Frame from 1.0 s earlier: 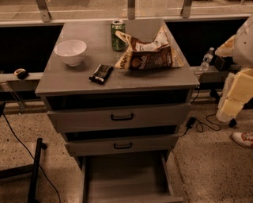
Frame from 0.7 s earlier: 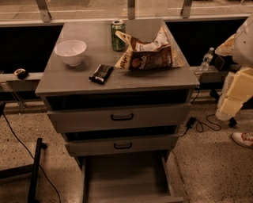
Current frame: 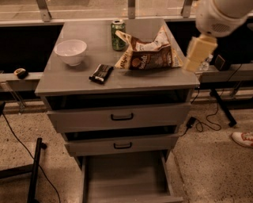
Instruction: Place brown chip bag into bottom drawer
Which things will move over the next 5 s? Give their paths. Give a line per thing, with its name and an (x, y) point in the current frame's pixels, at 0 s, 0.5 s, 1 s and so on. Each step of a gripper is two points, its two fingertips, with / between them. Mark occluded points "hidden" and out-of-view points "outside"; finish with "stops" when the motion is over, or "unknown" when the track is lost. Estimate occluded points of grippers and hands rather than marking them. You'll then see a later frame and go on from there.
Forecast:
brown chip bag: (148, 52) (148, 52) (148, 52) (149, 52) (150, 52) (152, 55) (156, 63) (160, 71) (158, 79) (152, 109) (149, 123)
robot gripper: (187, 73)/(194, 5) (161, 63)/(168, 9) (144, 68)/(145, 19) (142, 62)/(144, 30) (141, 57)/(142, 41) (141, 56)/(143, 50) (144, 62)/(146, 57) (148, 68)/(149, 63) (145, 76)/(147, 71) (142, 111)/(143, 106) (141, 123)/(142, 118)

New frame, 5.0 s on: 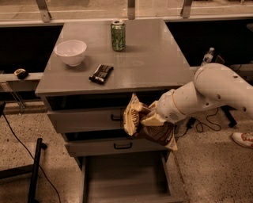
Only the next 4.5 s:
brown chip bag: (149, 123) (150, 139) (150, 156) (148, 162) (145, 168) (142, 173) (140, 174) (140, 174) (140, 174) (133, 174)
robot gripper: (141, 123)/(142, 118) (144, 142)/(145, 138) (145, 157)/(146, 152) (143, 162)/(144, 158) (140, 168)/(141, 164) (138, 172)/(138, 168) (135, 173)/(136, 169) (135, 173)/(136, 169) (134, 174)/(136, 167) (134, 186)/(142, 158)

